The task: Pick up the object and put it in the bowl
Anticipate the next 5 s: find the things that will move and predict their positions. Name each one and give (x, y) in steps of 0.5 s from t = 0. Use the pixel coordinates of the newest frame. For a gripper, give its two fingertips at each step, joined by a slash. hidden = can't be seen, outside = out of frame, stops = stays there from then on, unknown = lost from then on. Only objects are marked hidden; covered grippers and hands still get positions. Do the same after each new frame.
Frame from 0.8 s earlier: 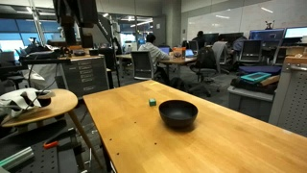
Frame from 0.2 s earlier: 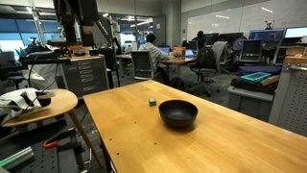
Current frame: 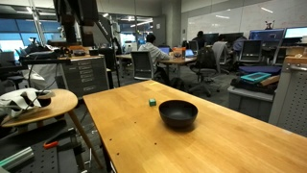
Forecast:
small green block: (152, 102) (152, 102) (152, 102) (152, 102) (152, 102) (152, 102) (152, 102) (153, 103) (153, 103) (155, 99) (161, 91)
gripper: (88, 46)/(73, 43) (102, 57)/(89, 53) (120, 73)/(112, 69) (133, 82)/(127, 77) (143, 89)/(138, 83) (151, 94)/(146, 88) (153, 100)/(148, 95) (155, 105)/(151, 100) (154, 104)/(152, 101) (157, 102)/(154, 98) (162, 91)/(159, 89)

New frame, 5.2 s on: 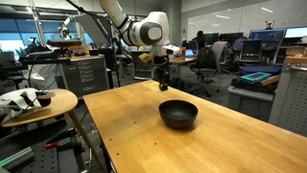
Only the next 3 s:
small green block: (163, 87) (172, 90) (178, 97) (180, 107) (181, 115) (182, 118) (182, 118)
gripper: (165, 89)/(162, 86) (174, 89)/(171, 86) (181, 99)/(178, 96) (181, 111)/(178, 107) (182, 114)/(177, 106) (183, 110)/(177, 101) (184, 98)/(176, 91)

